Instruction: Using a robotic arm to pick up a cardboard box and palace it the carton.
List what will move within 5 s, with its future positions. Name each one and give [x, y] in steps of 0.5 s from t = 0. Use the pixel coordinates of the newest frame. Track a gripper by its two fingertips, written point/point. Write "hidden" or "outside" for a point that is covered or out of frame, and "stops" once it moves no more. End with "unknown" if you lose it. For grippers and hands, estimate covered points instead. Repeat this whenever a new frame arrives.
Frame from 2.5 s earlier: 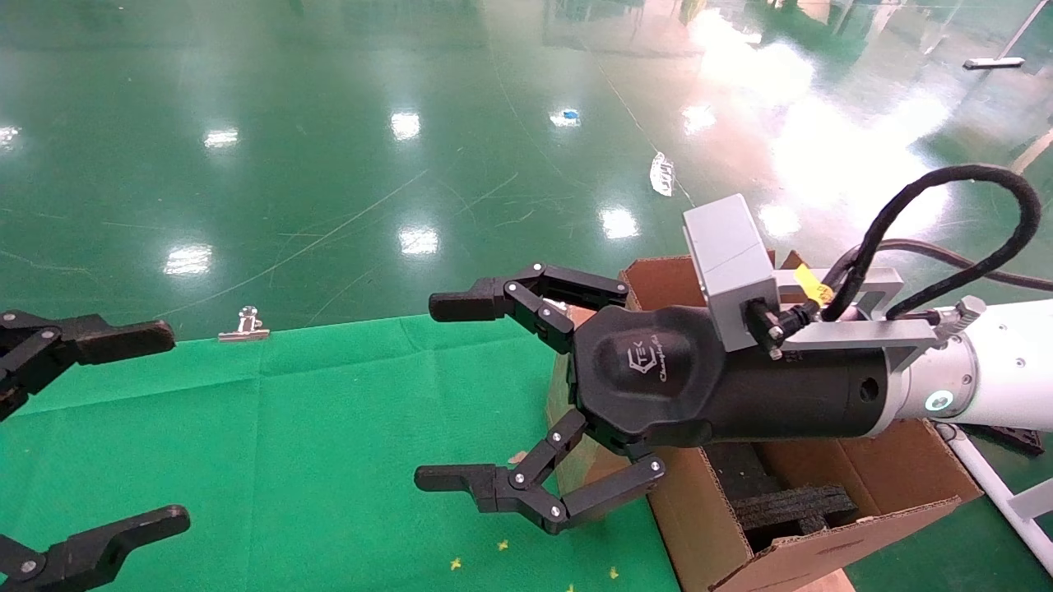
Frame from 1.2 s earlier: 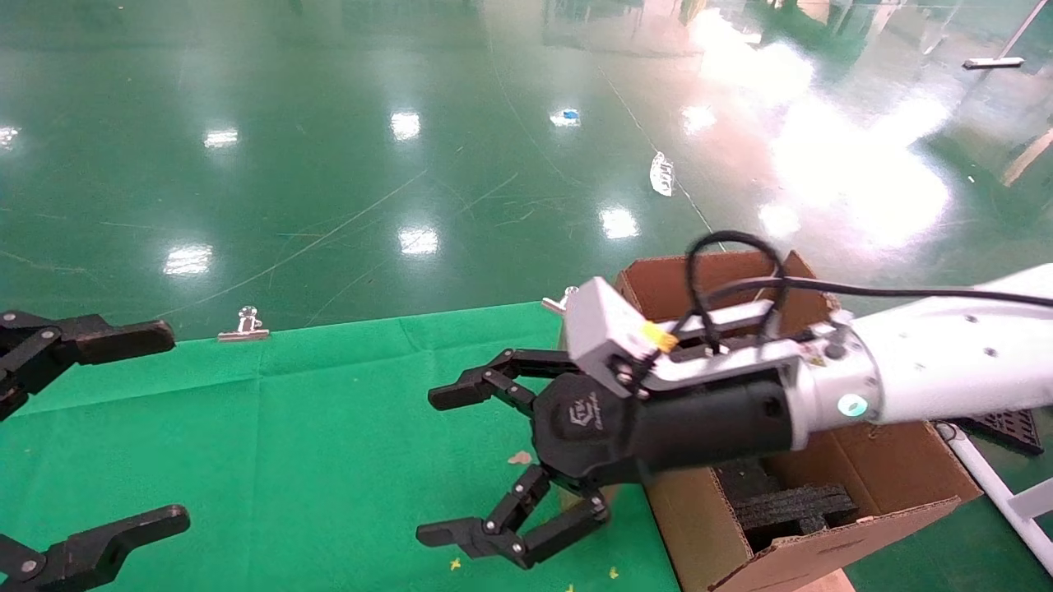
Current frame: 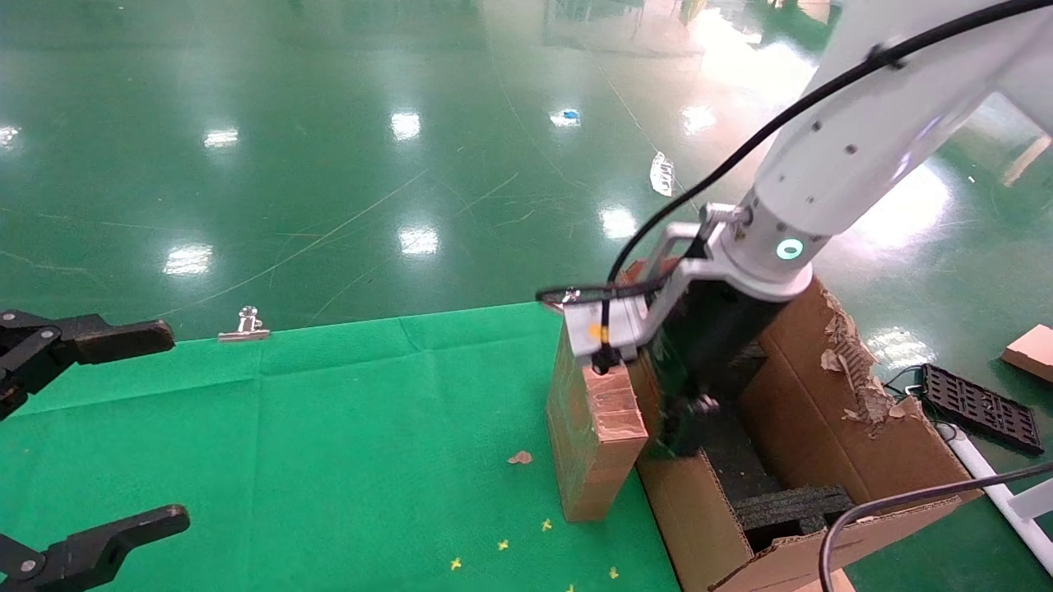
small brown cardboard box: [594, 413] [594, 413] [594, 413] [595, 413] [596, 413] [615, 398] [703, 321] [790, 245] [859, 206] [852, 317] [841, 355]
robot's left gripper: outside/[37, 416] outside/[37, 416] outside/[37, 416] outside/[37, 416] outside/[37, 416] outside/[41, 418] [68, 567]/[61, 431] [89, 518]/[85, 461] [92, 495]/[91, 480] [91, 501]/[89, 475] [83, 537]/[77, 448]
robot's right gripper: [629, 455]/[609, 383] [616, 434]/[621, 369] [573, 366]/[616, 336] [578, 394]/[626, 368] [585, 415]/[630, 385] [585, 418]/[625, 391] [587, 389]/[608, 373] [670, 201]/[681, 191] [839, 224]/[853, 218] [855, 319]/[868, 316] [866, 368]/[879, 365]

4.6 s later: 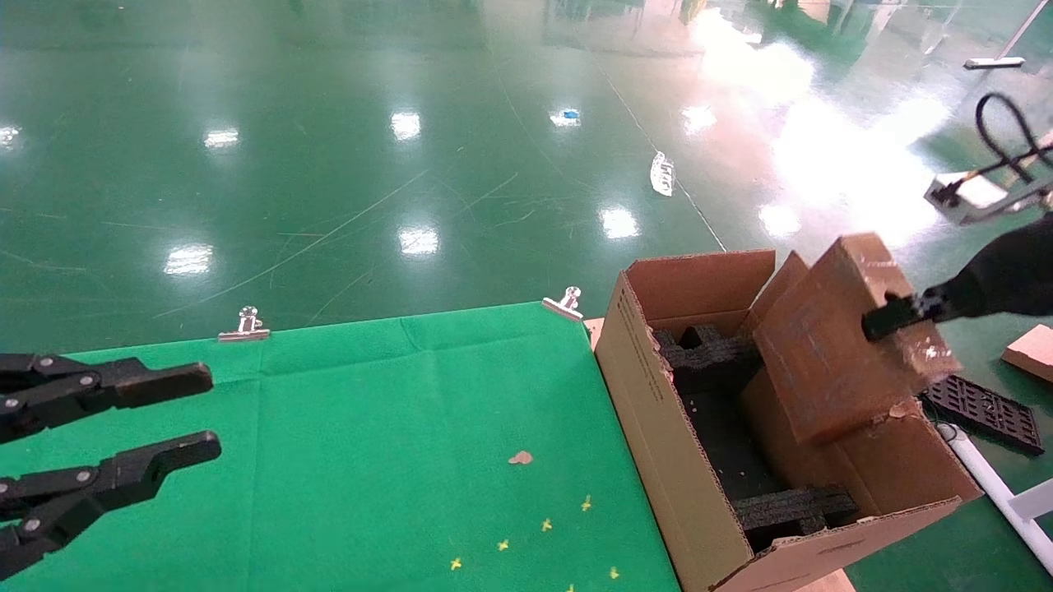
small brown cardboard box: [851, 339] [839, 359] [827, 380] [814, 401] [798, 426] [806, 440] [814, 439] [787, 451] stops
robot's left gripper: [91, 506]/[88, 471] [78, 547]/[72, 442] [53, 590]/[47, 421] outside/[37, 416] stops
robot's right gripper: [856, 332]/[869, 330] [865, 372]/[878, 370] [853, 387]/[865, 385] [822, 413]/[832, 410] [795, 445]/[803, 442] [812, 457]/[824, 453] [807, 428]/[835, 418] [813, 365]/[858, 346] [802, 315]/[846, 284] [659, 360]/[686, 322] [536, 403]/[554, 351]

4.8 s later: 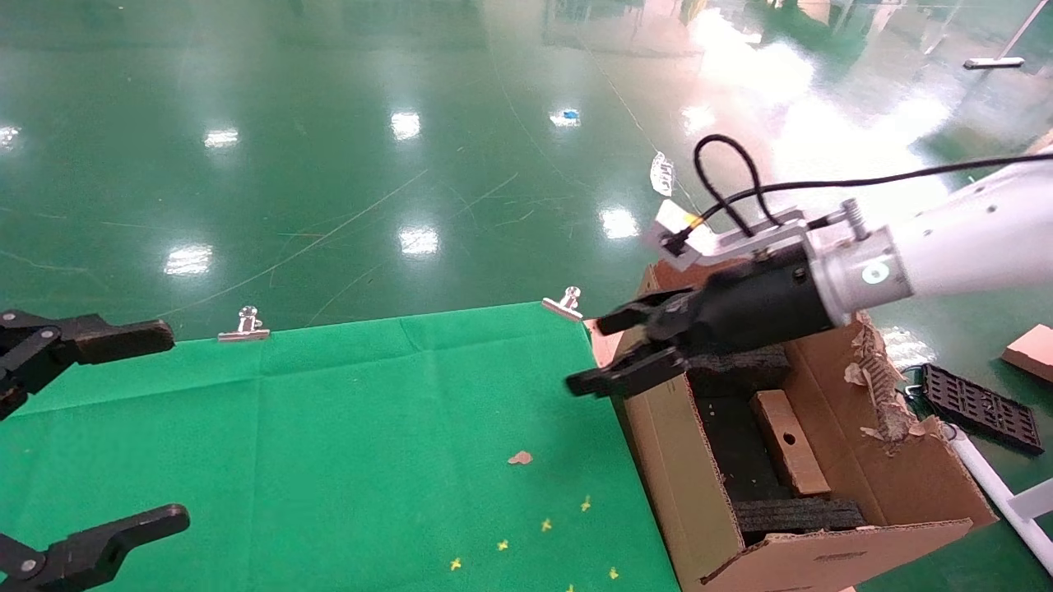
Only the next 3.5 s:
robot's right gripper: [580, 388]/[601, 343] [484, 422]/[498, 355] [439, 454]/[447, 349] [441, 487]/[445, 346] stops

